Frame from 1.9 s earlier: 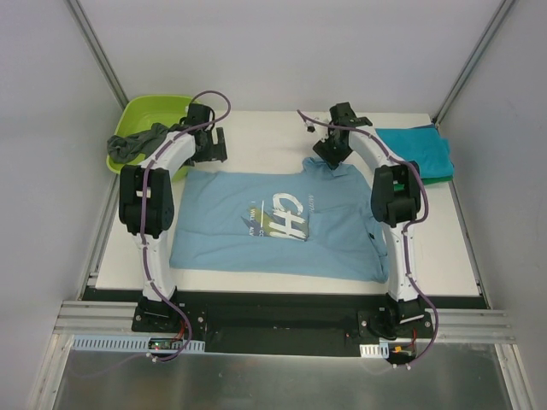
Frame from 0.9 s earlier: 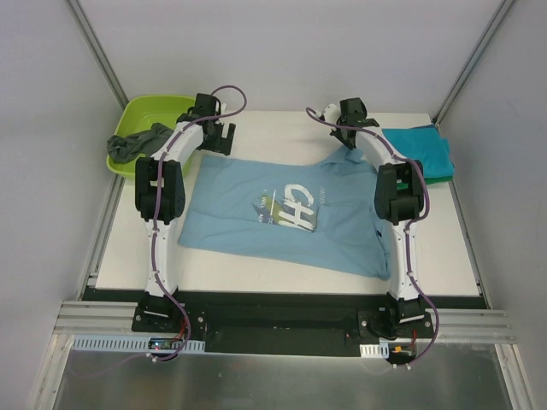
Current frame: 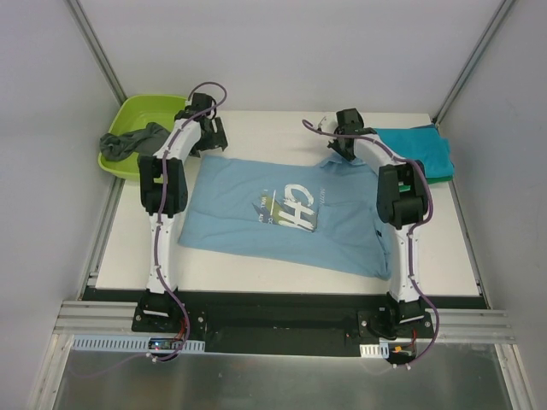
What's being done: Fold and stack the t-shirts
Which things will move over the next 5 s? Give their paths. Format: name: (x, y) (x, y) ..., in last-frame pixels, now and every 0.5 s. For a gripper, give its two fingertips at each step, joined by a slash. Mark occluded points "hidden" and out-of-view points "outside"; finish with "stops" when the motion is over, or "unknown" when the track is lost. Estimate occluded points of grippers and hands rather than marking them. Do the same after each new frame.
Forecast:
light blue t-shirt: (290, 213) (290, 213) (289, 216) (289, 220) (289, 224) (288, 227) (287, 229) (287, 229) (286, 228) (276, 201) (276, 198)
robot's left gripper: (200, 155)/(222, 149) (208, 154)/(210, 153) (211, 159)/(211, 159) (206, 170)/(207, 170) (198, 175)/(199, 175) (194, 175)/(194, 175) (188, 184)/(193, 182) (207, 180)/(233, 172) (212, 221)/(237, 211) (257, 256)/(284, 255) (231, 245)/(258, 242)
robot's right gripper: (352, 154)/(352, 154) (351, 152)/(351, 152) (351, 152)/(351, 152) (354, 178)/(354, 178) (368, 197)/(368, 197) (372, 220)/(372, 220) (360, 252)/(373, 245) (339, 226)/(370, 225) (328, 228)/(354, 235) (294, 149)/(316, 150) (297, 177)/(322, 166)

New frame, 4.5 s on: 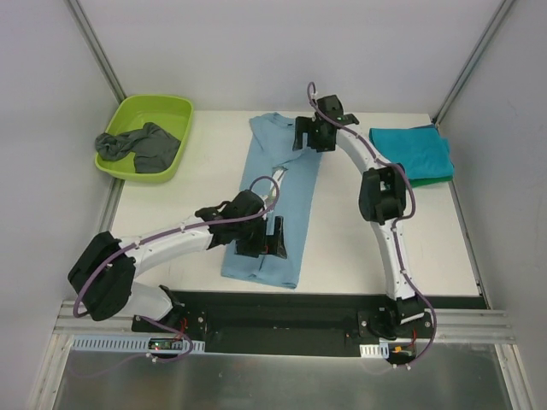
light blue t-shirt: (275, 199) (276, 198) (276, 197) (276, 197) (277, 195) (279, 191) (279, 183) (279, 177) stops
robot's left gripper: (259, 254)/(285, 254) (228, 247)/(256, 243) (220, 273)/(241, 269) (232, 273)/(237, 272) (232, 280)/(232, 280) (241, 261)/(241, 261) (248, 191)/(248, 190) (250, 172)/(251, 172) (244, 173)/(251, 171) (221, 190)/(245, 181) (208, 223)/(232, 212)
robot's right gripper: (294, 149)/(317, 151) (297, 184)/(322, 173) (296, 269)/(321, 263) (297, 277)/(309, 276) (307, 288)/(307, 288) (304, 271)/(304, 271) (307, 199)/(307, 199) (313, 180)/(313, 180) (311, 178)/(313, 178) (300, 186)/(324, 184) (263, 184)/(285, 180)

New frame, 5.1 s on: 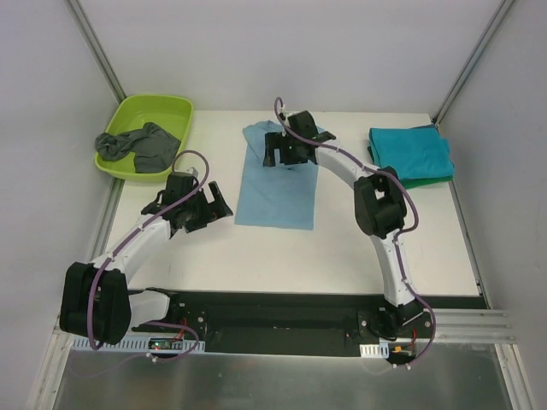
light blue t-shirt: (279, 176) (279, 176) (279, 176) (280, 174) (277, 185) (258, 223) (260, 221) (263, 220) (265, 218) stops
robot's left gripper: (207, 223)/(231, 212) (219, 224)/(243, 214) (234, 220)/(243, 216) (237, 217)/(237, 217) (223, 219)/(224, 218) (197, 214)/(197, 213) (218, 189)/(219, 188) (240, 170)/(241, 170) (238, 172)/(263, 165) (239, 182)/(265, 175) (239, 213)/(264, 205)
robot's right gripper: (265, 165)/(287, 162) (293, 209)/(313, 194) (298, 239)/(309, 215) (303, 236)/(309, 221) (297, 244)/(297, 244) (269, 270)/(269, 270) (292, 238)/(292, 238) (311, 215)/(311, 215) (311, 205)/(331, 206) (284, 208)/(307, 207) (284, 214)/(307, 214)

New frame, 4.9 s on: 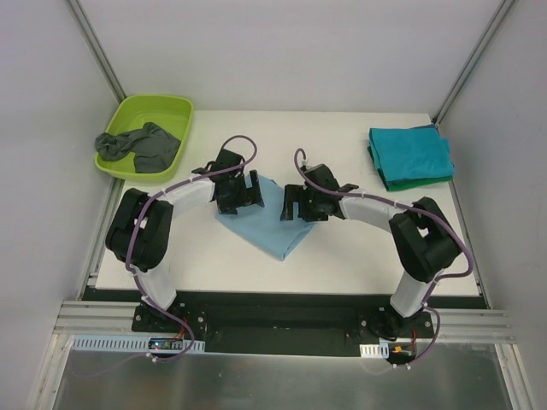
light blue t-shirt: (268, 216) (274, 225) (274, 225) (274, 225) (270, 224) (282, 216) (338, 177) (377, 148) (386, 138) (396, 134) (398, 146)
robot's left gripper: (239, 211)/(264, 204) (251, 236)/(278, 231) (241, 215)/(267, 209) (240, 216)/(266, 210) (222, 207)/(249, 201) (197, 215)/(227, 208) (177, 215)/(207, 205) (168, 213)/(198, 201) (166, 215)/(195, 201) (170, 217)/(199, 202) (170, 218)/(199, 203)
robot's right gripper: (282, 218)/(306, 219) (305, 197)/(331, 193) (309, 209)/(334, 212) (296, 222)/(322, 223) (291, 222)/(305, 222) (307, 203)/(308, 203) (359, 157)/(360, 157) (387, 126)/(387, 126) (399, 116)/(400, 115) (416, 111)/(417, 111) (423, 125)/(423, 125)

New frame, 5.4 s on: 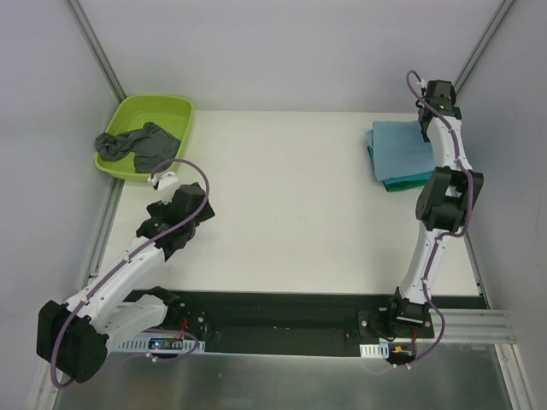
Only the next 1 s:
robot's left gripper: (173, 219)/(202, 206) (180, 208)/(210, 196) (188, 216)/(217, 206)
robot's right gripper: (437, 140)/(447, 138) (430, 129)/(461, 130) (396, 167)/(424, 173)

